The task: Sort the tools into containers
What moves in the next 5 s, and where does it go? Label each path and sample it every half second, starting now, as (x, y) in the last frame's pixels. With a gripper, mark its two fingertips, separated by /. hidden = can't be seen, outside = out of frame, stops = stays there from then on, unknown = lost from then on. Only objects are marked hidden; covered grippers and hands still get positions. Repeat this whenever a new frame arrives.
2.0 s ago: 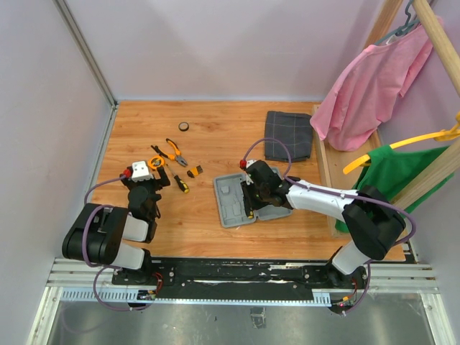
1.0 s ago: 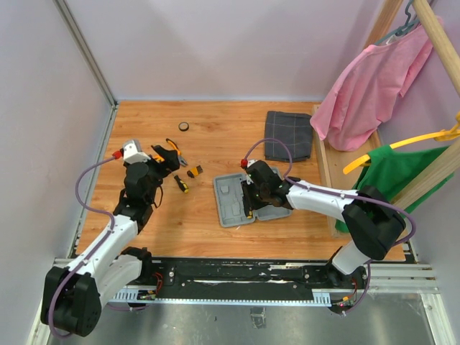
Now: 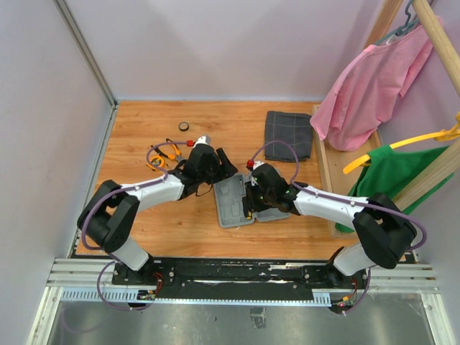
grey plastic tool case: (252, 198) (252, 198) (252, 198) (252, 197) (253, 197) (253, 197) (254, 196) (254, 200) (253, 208) stops
black and yellow screwdriver: (246, 200) (246, 200) (246, 200) (246, 200) (246, 200) (247, 199) (247, 198) (247, 203) (248, 213) stops
robot's left gripper: (224, 175)/(237, 170) (236, 180)/(242, 177) (240, 184)/(243, 183) (241, 182)/(243, 182) (242, 182)/(243, 181) (242, 182)/(243, 182) (243, 182)/(244, 181) (239, 187)/(240, 187) (234, 199)/(237, 198) (226, 196)/(235, 196) (217, 190)/(229, 192)
robot's right gripper: (246, 207)/(250, 206) (245, 208)/(249, 207) (246, 210)/(249, 208) (246, 209)/(249, 208) (247, 209)/(250, 208) (248, 208)/(250, 208) (249, 207)/(251, 206) (252, 210)/(254, 209) (256, 219)/(259, 218) (256, 219)/(259, 218) (254, 217)/(261, 213)

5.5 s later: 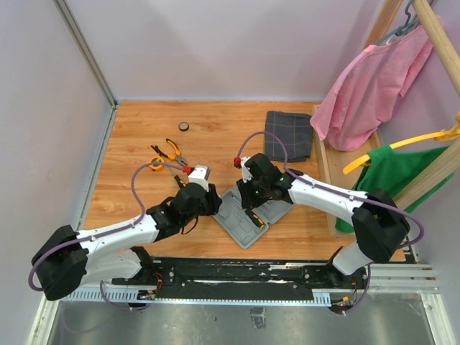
robot's left gripper: (214, 198)/(222, 200) (218, 197)/(225, 199) (231, 194)/(235, 195) (232, 199)/(236, 200) (232, 198)/(236, 197) (234, 195)/(237, 195) (235, 194)/(237, 194) (236, 193)/(238, 193) (241, 191)/(242, 191) (244, 192)/(244, 192) (246, 191)/(246, 191)
robot's right gripper: (243, 206)/(247, 204) (247, 212)/(251, 210) (256, 222)/(259, 220) stops

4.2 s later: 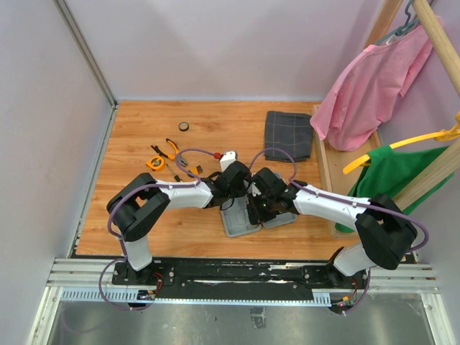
grey plastic tool case: (257, 204) (257, 204) (257, 203) (257, 203) (254, 203) (253, 206) (254, 206) (253, 208) (249, 214) stops
black and yellow screwdriver: (251, 207) (251, 206) (251, 206) (250, 206) (247, 206) (246, 209) (245, 210) (244, 211) stops
robot's left gripper: (243, 192)/(243, 192) (245, 192)/(245, 192) (246, 192)/(247, 191) (246, 191)/(247, 191) (242, 192)/(242, 192) (239, 198)/(241, 198) (223, 200)/(227, 201) (208, 213)/(214, 213) (210, 204)/(215, 204) (205, 192)/(212, 193) (219, 196)/(227, 199)
robot's right gripper: (254, 223)/(257, 221) (254, 222)/(257, 221) (254, 222)/(257, 221) (252, 222)/(255, 221) (248, 222)/(250, 221) (249, 225)/(252, 223) (252, 218)/(262, 214) (250, 229)/(260, 225) (237, 236)/(246, 232) (240, 227)/(253, 220) (251, 199)/(262, 197)

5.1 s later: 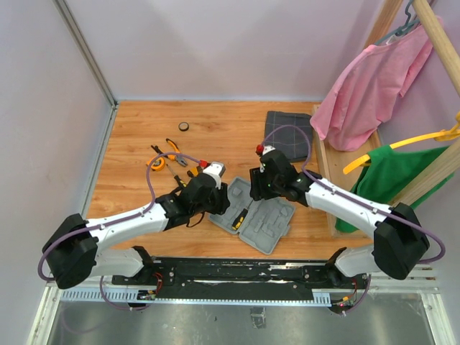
robot's left gripper: (221, 200)/(230, 203) (222, 198)/(231, 201) (226, 201)/(234, 205) (231, 214)/(238, 217) (235, 217)/(242, 221) (236, 218)/(242, 221) (237, 219)/(243, 221) (238, 219)/(243, 222) (239, 218)/(245, 221) stops
robot's right gripper: (251, 194)/(263, 191) (260, 176)/(284, 173) (258, 185)/(263, 186) (254, 191)/(254, 191) (255, 195)/(255, 195) (254, 197)/(254, 197) (253, 196)/(253, 197) (255, 195)/(256, 195) (255, 194)/(256, 194) (253, 194)/(254, 194) (251, 193)/(252, 193)

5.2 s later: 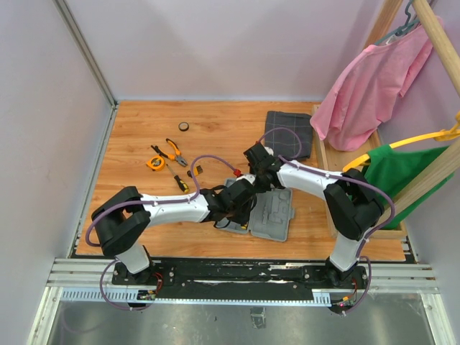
grey plastic tool case: (254, 210) (255, 209) (257, 208) (259, 207) (260, 206) (258, 210) (253, 217) (246, 223) stops
black and yellow screwdriver: (248, 211) (249, 211) (250, 210) (252, 209) (253, 209) (251, 211) (246, 216) (240, 218) stops
robot's left gripper: (244, 219)/(248, 220) (244, 220)/(249, 221) (247, 220)/(252, 221) (248, 220)/(253, 221) (248, 220)/(252, 221) (243, 221)/(248, 222) (236, 224)/(241, 225) (225, 223)/(231, 225) (229, 213)/(239, 217) (227, 218)/(236, 223) (227, 220)/(236, 225)
robot's right gripper: (251, 193)/(252, 193) (252, 194)/(253, 194) (252, 193)/(253, 194) (253, 193)/(253, 193) (253, 193)/(254, 193) (254, 193)/(254, 193) (257, 199)/(257, 199) (259, 203)/(259, 203) (258, 201)/(259, 201) (254, 206)/(256, 206) (254, 206)/(256, 206)

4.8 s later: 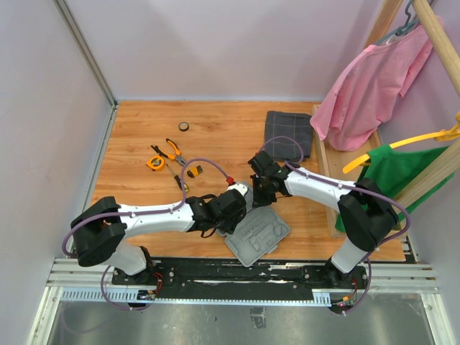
grey plastic tool case: (246, 223) (246, 223) (247, 223) (247, 223) (248, 223) (248, 224) (251, 221) (257, 218) (256, 218) (255, 218) (252, 216)
black and yellow screwdriver: (239, 220) (239, 220) (239, 220) (240, 220) (240, 220) (240, 220) (244, 218) (250, 216) (249, 216) (248, 216) (245, 215)
robot's left gripper: (225, 220)/(235, 225) (227, 221)/(236, 226) (229, 222)/(235, 226) (231, 222)/(235, 224) (233, 222)/(236, 223) (234, 222)/(237, 224) (236, 222)/(240, 223) (243, 217)/(246, 218) (241, 217)/(244, 218) stops
robot's right gripper: (254, 206)/(256, 206) (254, 205)/(256, 205) (253, 205)/(255, 205) (254, 203)/(255, 203) (253, 203)/(254, 203) (253, 203)/(254, 203) (255, 199)/(257, 199) (259, 199)/(261, 199) (261, 199)/(264, 199) (261, 206)/(267, 207) (257, 198)/(263, 199)

